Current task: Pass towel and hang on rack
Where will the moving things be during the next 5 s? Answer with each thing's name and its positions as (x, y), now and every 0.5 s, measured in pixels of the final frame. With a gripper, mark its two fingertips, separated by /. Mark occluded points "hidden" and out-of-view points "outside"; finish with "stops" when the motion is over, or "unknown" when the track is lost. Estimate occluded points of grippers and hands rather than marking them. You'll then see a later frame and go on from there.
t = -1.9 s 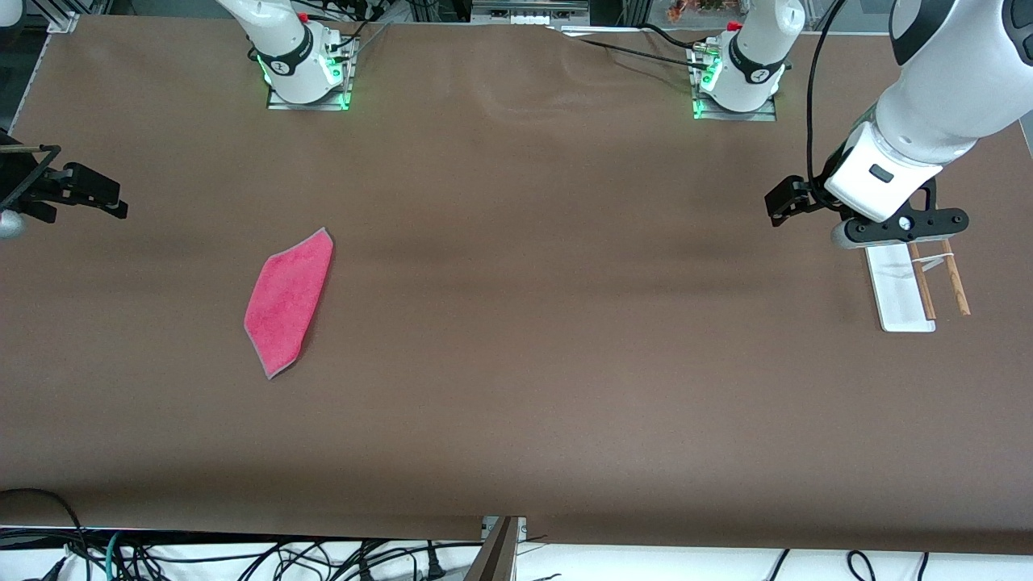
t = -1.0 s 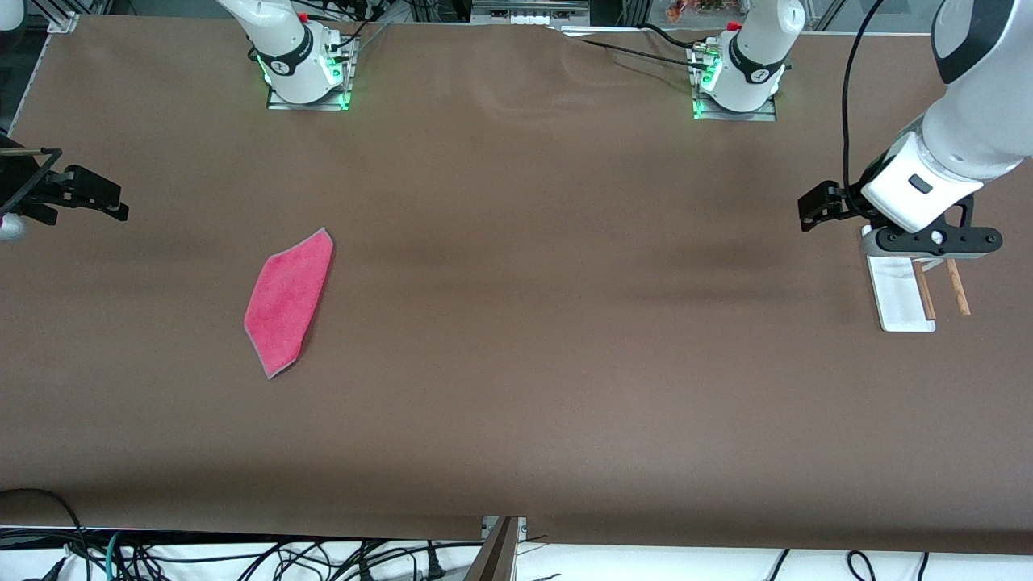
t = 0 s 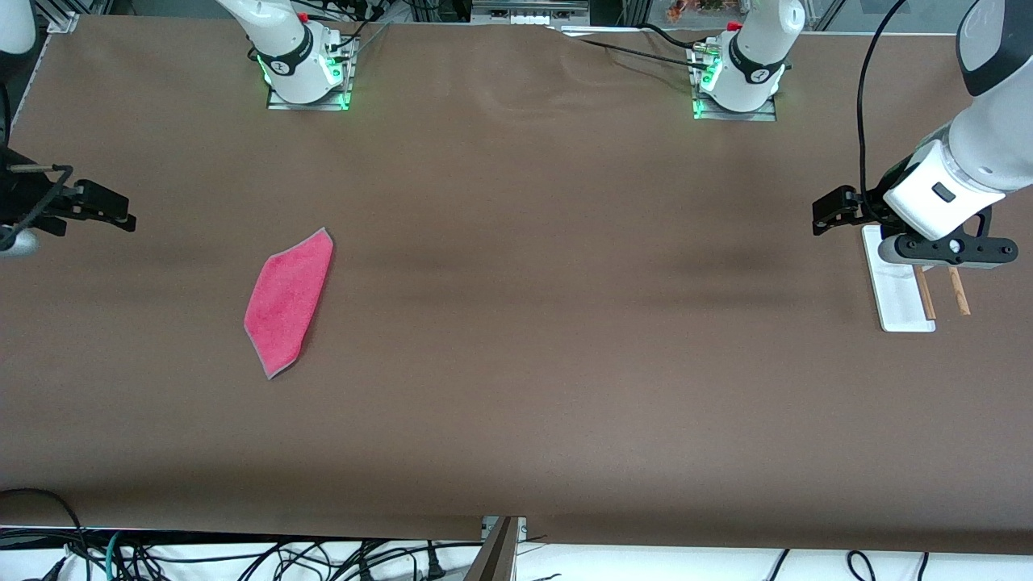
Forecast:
pink towel: (287, 302) (287, 302) (287, 302) (287, 302) (287, 302) (287, 302) (287, 302) (288, 301) (289, 301) (287, 305) (297, 326)
robot's left gripper: (817, 228)/(879, 232) (817, 228)/(879, 232) (817, 228)/(879, 232) (817, 228)/(879, 232) (817, 228)/(879, 232) (817, 229)/(879, 232) (819, 233)/(881, 236) (821, 233)/(884, 236) (810, 220)/(872, 225) (797, 218)/(859, 224) (813, 228)/(877, 233)
robot's right gripper: (66, 229)/(130, 225) (82, 242)/(144, 239) (108, 277)/(166, 273) (168, 331)/(220, 328) (224, 365)/(270, 366) (241, 363)/(284, 366) (249, 361)/(290, 364) (262, 361)/(285, 363) (273, 363)/(275, 363) (268, 368)/(269, 368) (271, 345)/(272, 345)

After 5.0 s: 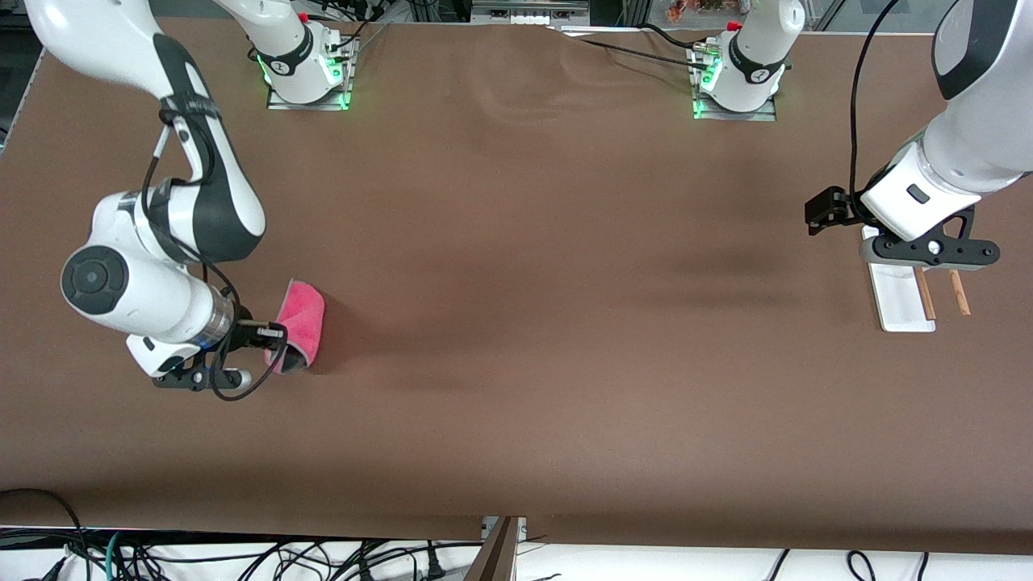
pink towel: (297, 326) (338, 331) (439, 295) (523, 264) (567, 247) (576, 250) stops
robot's left gripper: (813, 229)/(877, 233) (810, 239)/(873, 243) (779, 271)/(834, 277) (743, 303)/(789, 316) (692, 282)/(726, 315) (656, 252)/(672, 296) (632, 238)/(643, 284) (615, 231)/(622, 278) (610, 229)/(615, 273) (606, 248)/(606, 257) (615, 253)/(615, 254)
robot's right gripper: (271, 345)/(272, 345) (311, 320)/(312, 320) (425, 274)/(426, 274) (532, 235)/(533, 235) (585, 219)/(586, 219) stops

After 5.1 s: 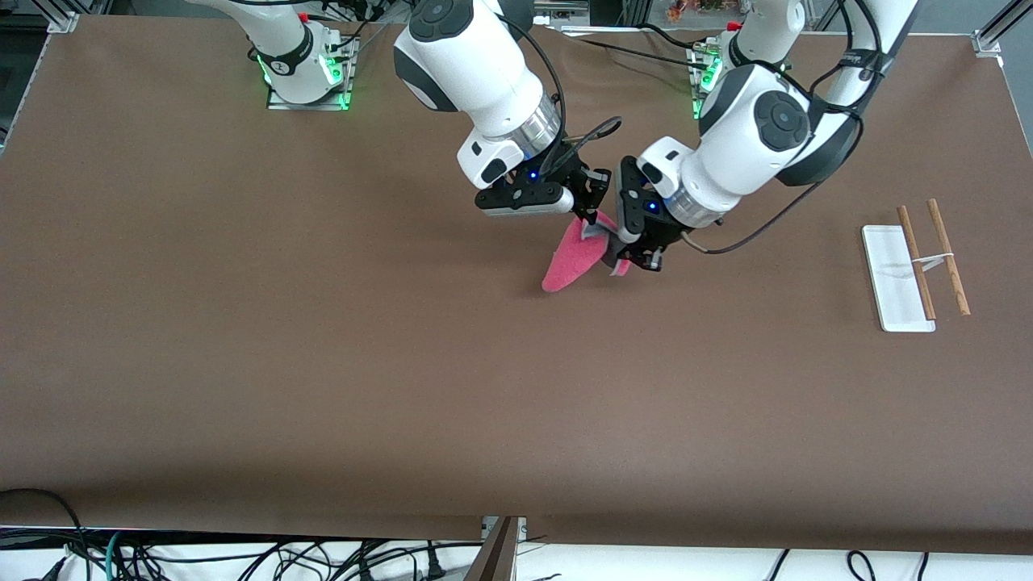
pink towel: (581, 255) (670, 279) (770, 282) (850, 272) (920, 264) (947, 268) (936, 270) (920, 274) stops
robot's left gripper: (623, 255)/(623, 257) (674, 259)/(674, 260) (805, 261)/(806, 263) (897, 258)/(898, 259) (973, 245)/(973, 246) (1017, 246)/(1018, 247) (1008, 232)/(1018, 254) outside outside (984, 270)/(1025, 319) (877, 266)/(922, 308)
robot's right gripper: (590, 221)/(592, 220) (569, 219)/(611, 217) (507, 239)/(562, 232) (376, 279)/(430, 259) (255, 276)/(314, 259) (114, 278)/(181, 276) (26, 245)/(97, 252) (26, 224)/(97, 227) (38, 212)/(107, 214) stops

